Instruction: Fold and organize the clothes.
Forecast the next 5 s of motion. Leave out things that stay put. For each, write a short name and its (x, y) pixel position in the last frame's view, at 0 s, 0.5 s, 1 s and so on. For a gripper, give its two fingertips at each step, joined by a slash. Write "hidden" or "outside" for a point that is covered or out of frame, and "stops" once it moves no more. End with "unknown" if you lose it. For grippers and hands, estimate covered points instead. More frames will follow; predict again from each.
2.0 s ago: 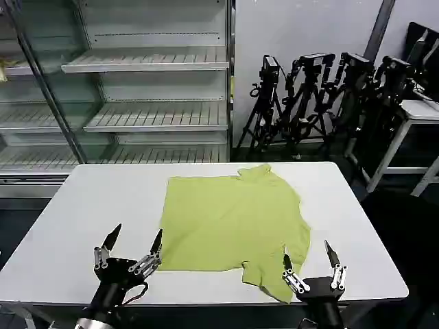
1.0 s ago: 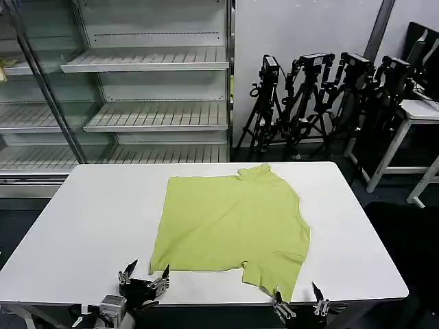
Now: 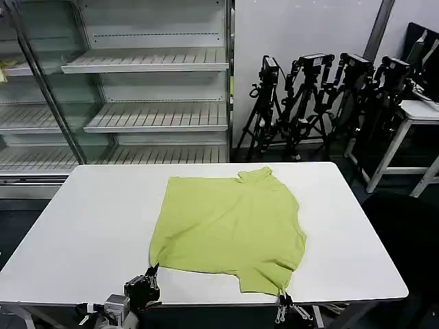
robot's left gripper: (157, 268)/(158, 268) (155, 269)/(156, 269) (150, 267)/(150, 267) (152, 259)/(153, 259) (158, 250)/(158, 250) (162, 241)/(163, 241) (163, 232)/(164, 233) (150, 226)/(174, 231) (149, 236)/(173, 241) (163, 244)/(164, 244) (163, 249)/(164, 249)
robot's right gripper: (281, 290)/(281, 290) (288, 286)/(288, 286) (295, 273)/(295, 273) (299, 250)/(299, 250) (292, 233)/(292, 233) (287, 221)/(287, 221) (283, 215)/(283, 215) (272, 219)/(295, 214) (284, 231)/(308, 226) (304, 245)/(304, 245) (299, 254)/(299, 254)

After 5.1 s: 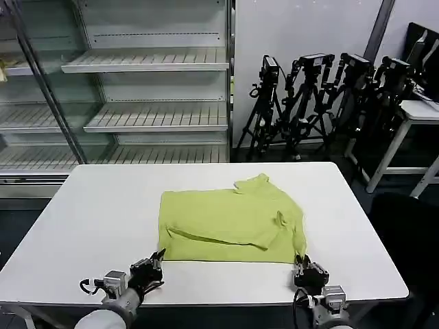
lime green T-shirt: (233, 223) (229, 240) (220, 250) (219, 251) stops
robot's left gripper: (163, 250)/(164, 250) (152, 261)/(153, 261) (122, 276)/(149, 278) (113, 253)/(142, 256) (131, 226)/(155, 228) (138, 211)/(161, 213) (151, 206)/(152, 206) (150, 209)/(151, 209) (151, 213)/(152, 213) (151, 200)/(151, 200) (147, 201)/(148, 201)
robot's right gripper: (299, 256)/(299, 256) (297, 270)/(297, 270) (284, 276)/(311, 266) (286, 245)/(313, 236) (269, 209)/(292, 203) (252, 194)/(273, 190) (254, 190)/(254, 190) (249, 195)/(249, 195) (248, 196)/(248, 196) (253, 187)/(253, 187) (264, 194)/(264, 194)

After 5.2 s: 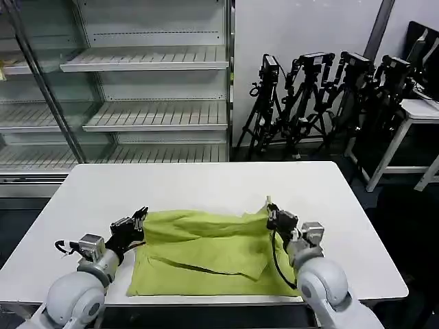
lime green T-shirt: (217, 254) (218, 259) (219, 263) (220, 266) (220, 266) (223, 266) (219, 267) (188, 264) (178, 262) (194, 262) (197, 263)
robot's left gripper: (146, 205)/(146, 206) (146, 221)/(146, 221) (138, 234)/(163, 241) (133, 233)/(159, 238) (142, 249)/(167, 249) (158, 256)/(158, 256) (149, 256)/(149, 256) (96, 238)/(97, 238) (123, 232)/(123, 231) (180, 230)/(180, 230) (195, 227)/(216, 223)
robot's right gripper: (268, 202)/(268, 202) (280, 222)/(280, 222) (267, 241)/(291, 237) (280, 238)/(306, 234) (284, 237)/(312, 234) (286, 236)/(314, 233) (290, 231)/(318, 229) (291, 232)/(319, 230) (295, 240)/(323, 238) (301, 242)/(329, 240) (300, 242)/(329, 241)

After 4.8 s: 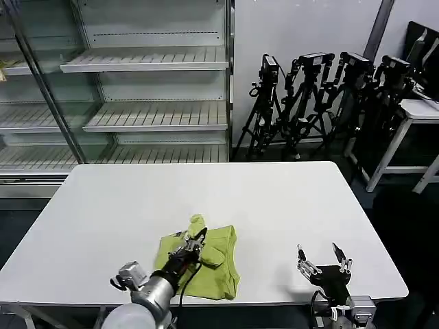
lime green T-shirt: (198, 262) (197, 264) (197, 264) (197, 264) (197, 264) (182, 260) (163, 255) (121, 232) (92, 210) (136, 228) (186, 223)
robot's left gripper: (190, 231)/(209, 224) (198, 223)/(221, 224) (163, 230)/(187, 231) (149, 249)/(170, 244) (168, 248)/(169, 248) (172, 246)/(173, 246) (163, 242)/(164, 242) (70, 200)/(71, 200) (75, 187)/(76, 188) (151, 216)/(152, 216) (168, 198)/(169, 199)
robot's right gripper: (301, 242)/(330, 241) (299, 241)/(328, 239) (294, 239)/(323, 238) (296, 237)/(325, 236) (303, 236)/(333, 235) (307, 235)/(337, 234) (309, 232)/(340, 231) (304, 226)/(334, 225) (307, 227)/(337, 227) (310, 228)/(341, 228) (305, 233)/(336, 233)

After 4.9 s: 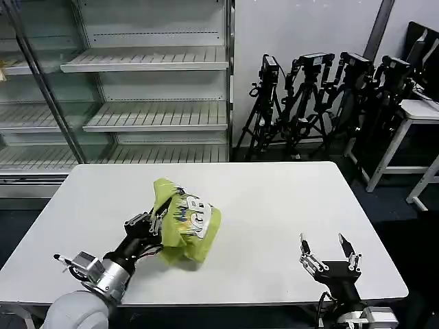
lime green T-shirt: (184, 223) (194, 224) (199, 232) (202, 240) (176, 230) (142, 215) (145, 210) (172, 212) (200, 215) stops
robot's left gripper: (165, 198)/(166, 198) (178, 203)/(179, 203) (206, 187)/(207, 187) (191, 214)/(191, 214) (143, 209)/(143, 209) (107, 181)/(108, 182) (175, 208)/(176, 209) (215, 201)/(216, 201) (222, 202)/(244, 210) (214, 194)/(236, 196) (148, 189)/(173, 191)
robot's right gripper: (305, 231)/(337, 231) (304, 238)/(336, 238) (305, 242)/(336, 243) (305, 243)/(335, 243) (304, 241)/(334, 241) (301, 240)/(330, 240) (306, 242)/(336, 243) (305, 243)/(335, 244) (303, 243)/(333, 244) (302, 239)/(331, 239) (273, 238)/(300, 238)

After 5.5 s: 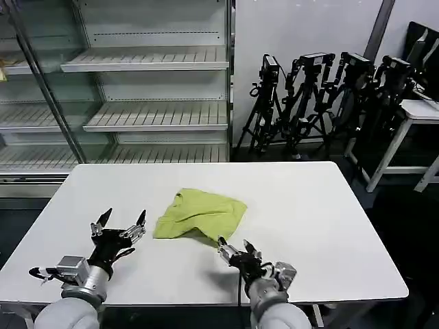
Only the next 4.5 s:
lime green T-shirt: (200, 215) (200, 215) (200, 215) (201, 215) (210, 222) (219, 227) (226, 232) (232, 235) stops
robot's left gripper: (117, 206)/(145, 207) (109, 211)/(138, 212) (107, 212)/(136, 212) (106, 211)/(135, 211) (108, 210)/(137, 210) (112, 210)/(141, 210) (115, 211)/(144, 211) (113, 214)/(143, 213) (118, 217)/(148, 218) (122, 216)/(153, 220)
robot's right gripper: (224, 234)/(247, 237) (209, 230)/(228, 238) (213, 232)/(214, 232) (217, 235)/(217, 235) (230, 238)/(230, 238) (251, 248)/(251, 248) (260, 241)/(280, 249) (291, 228)/(317, 232) (302, 217)/(333, 217) (298, 216)/(331, 214)

